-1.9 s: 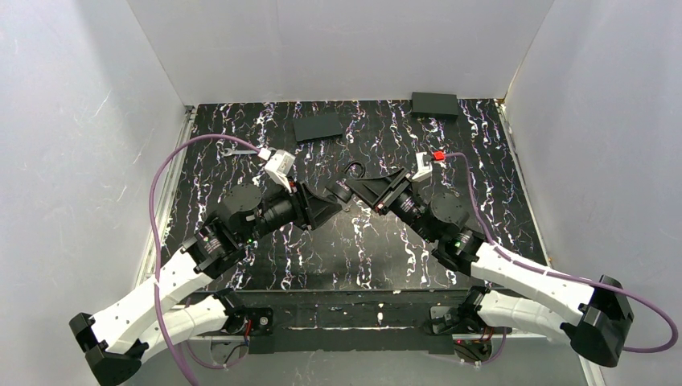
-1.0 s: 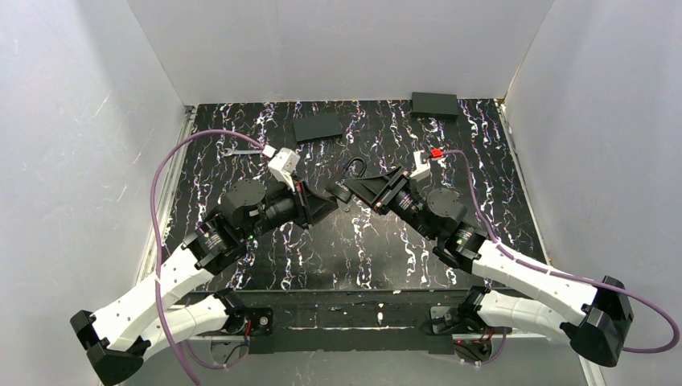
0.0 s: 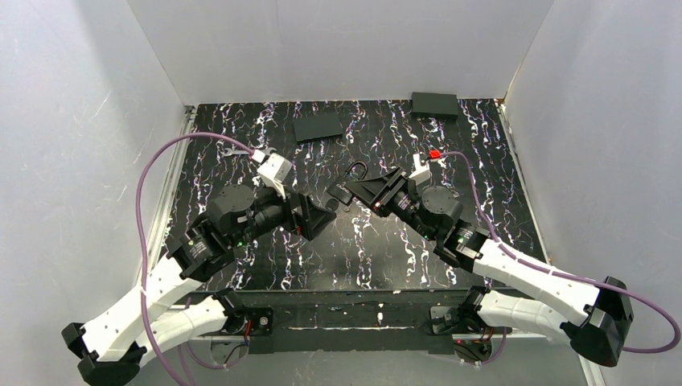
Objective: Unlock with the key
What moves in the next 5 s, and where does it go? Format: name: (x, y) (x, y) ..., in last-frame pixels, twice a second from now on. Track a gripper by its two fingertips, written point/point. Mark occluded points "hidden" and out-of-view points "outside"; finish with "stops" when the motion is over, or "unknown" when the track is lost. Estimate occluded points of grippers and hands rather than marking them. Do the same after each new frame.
black padlock: (345, 186) (347, 188) (347, 189) (346, 191) (344, 193) (343, 198) (343, 202) (342, 204) (344, 208) (348, 213) (351, 216)
robot's left gripper: (311, 197)/(334, 214) (323, 185)/(346, 206) (333, 186)/(354, 207) (344, 189)/(355, 200) (337, 195)/(350, 207) (336, 201)/(347, 215) (334, 205)/(345, 219) (333, 206)/(342, 220) (338, 216)/(345, 230) (341, 221)/(347, 235) (345, 217)/(352, 231)
robot's right gripper: (348, 182)/(350, 186) (348, 186)/(351, 191) (347, 188)/(351, 193) (348, 189)/(352, 194) (356, 175)/(366, 191) (347, 178)/(365, 189) (339, 187)/(347, 190) (338, 187)/(342, 187) (345, 194)/(347, 192) (352, 193)/(371, 183) (367, 183)/(383, 185)

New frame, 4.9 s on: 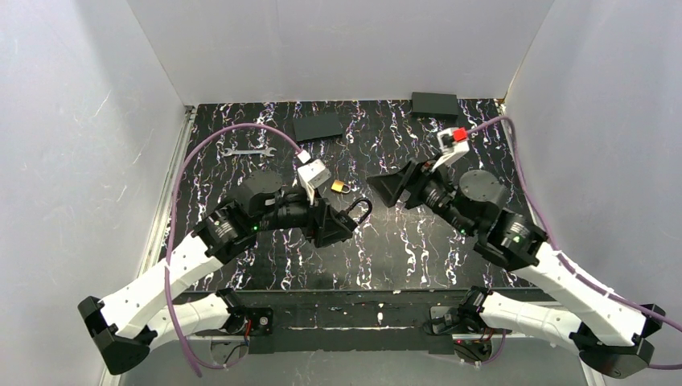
black padlock: (352, 216) (351, 214) (350, 215) (348, 215) (346, 215) (346, 216) (344, 216) (344, 216) (343, 217) (351, 217) (365, 197)
robot's left gripper: (344, 219)/(350, 233) (345, 216)/(353, 230) (347, 217)/(354, 230) (349, 219)/(354, 233) (346, 221)/(352, 236) (344, 222)/(350, 237) (343, 225)/(349, 240) (344, 223)/(350, 238) (343, 221)/(349, 237) (321, 206)/(335, 239) (285, 211)/(308, 237)
robot's right gripper: (368, 177)/(389, 173) (354, 207)/(368, 211) (344, 204)/(357, 207) (339, 208)/(347, 208) (337, 212)/(346, 212) (340, 213)/(348, 213) (340, 215)/(345, 215) (338, 226)/(345, 226) (338, 226)/(344, 226) (342, 222)/(347, 222) (355, 204)/(361, 207)

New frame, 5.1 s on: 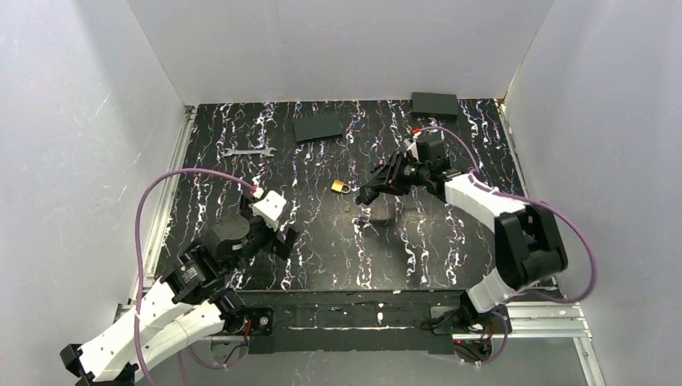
black padlock: (369, 191) (372, 176) (388, 171) (394, 169) (393, 166) hidden hidden hidden (393, 166) stops
small brass padlock: (340, 187) (340, 187) (340, 187) (340, 187) (340, 187) (340, 187) (340, 187) (337, 184) (333, 187) (330, 204) (326, 214)
robot's left gripper: (274, 207)/(301, 230) (280, 208)/(307, 228) (280, 204)/(307, 225) (278, 202)/(305, 223) (269, 199)/(298, 218) (264, 198)/(294, 216) stops
robot's right gripper: (367, 183)/(373, 187) (372, 165)/(376, 170) (389, 153)/(398, 165) (409, 162)/(430, 177) (362, 154)/(383, 175) (352, 172)/(366, 193) (339, 178)/(349, 197) (332, 172)/(343, 187) (333, 167)/(347, 180) (332, 177)/(340, 179) (326, 202)/(335, 202)

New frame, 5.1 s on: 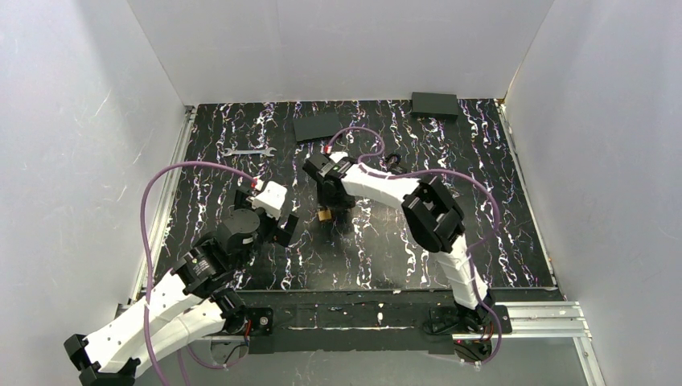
robot's left gripper: (262, 199)/(293, 216) (263, 199)/(293, 216) (263, 199)/(293, 217) (264, 199)/(294, 217) (265, 199)/(295, 218) (272, 205)/(300, 220) (284, 209)/(303, 210) (303, 204)/(314, 201) (314, 200)/(320, 198) stops
robot's right gripper: (327, 205)/(346, 206) (348, 202)/(364, 205) (353, 205)/(365, 203) (354, 207)/(358, 206) (357, 206)/(357, 206) (351, 211)/(351, 211) (329, 196)/(329, 196) (322, 197)/(322, 197) (321, 200)/(321, 200) (320, 204)/(320, 204) (319, 208)/(319, 208)

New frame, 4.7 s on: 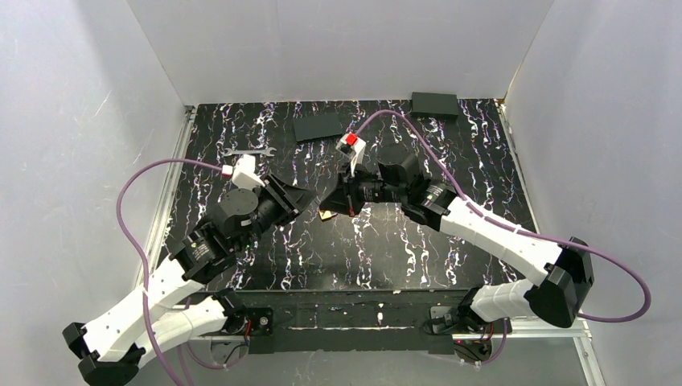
robot's left gripper: (310, 195)/(315, 192) (313, 197)/(319, 193) (317, 197)/(320, 195) (320, 195)/(320, 195) (327, 194)/(327, 194) (339, 196)/(339, 196) (337, 191)/(337, 191) (343, 187)/(343, 187) (343, 185)/(343, 185) (323, 181)/(336, 189) (311, 189)/(325, 199)
robot's right gripper: (320, 205)/(320, 205) (319, 208)/(319, 208) (319, 203)/(319, 203) (314, 208)/(323, 199) (336, 188)/(341, 175) (342, 193)/(339, 185) (349, 204)/(342, 195) (342, 203)/(336, 196) (337, 198)/(335, 195) (331, 188)/(331, 187) (340, 175)/(342, 177)

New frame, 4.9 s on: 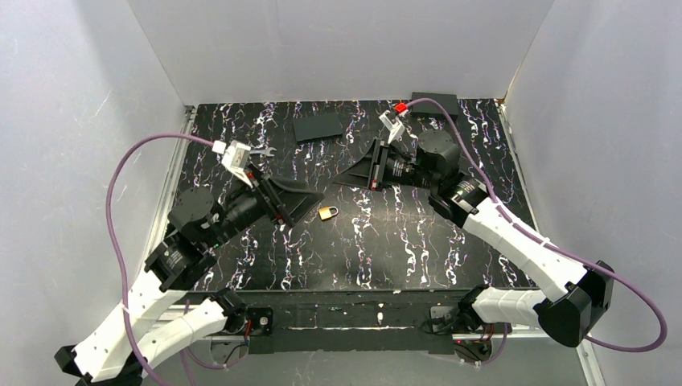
robot's left gripper: (307, 182)/(322, 194) (315, 187)/(326, 192) (316, 180)/(324, 181) (331, 188)/(336, 189) (335, 191)/(335, 191) (327, 190)/(327, 190) (325, 179)/(325, 179) stops
robot's right gripper: (334, 178)/(336, 179) (338, 174)/(341, 175) (337, 188)/(340, 186) (332, 201)/(335, 197) (330, 202)/(332, 199) (327, 204)/(338, 190) (337, 191)/(338, 185) (338, 188)/(337, 181) (334, 189)/(334, 183) (330, 195)/(329, 191) (329, 194)/(329, 191)

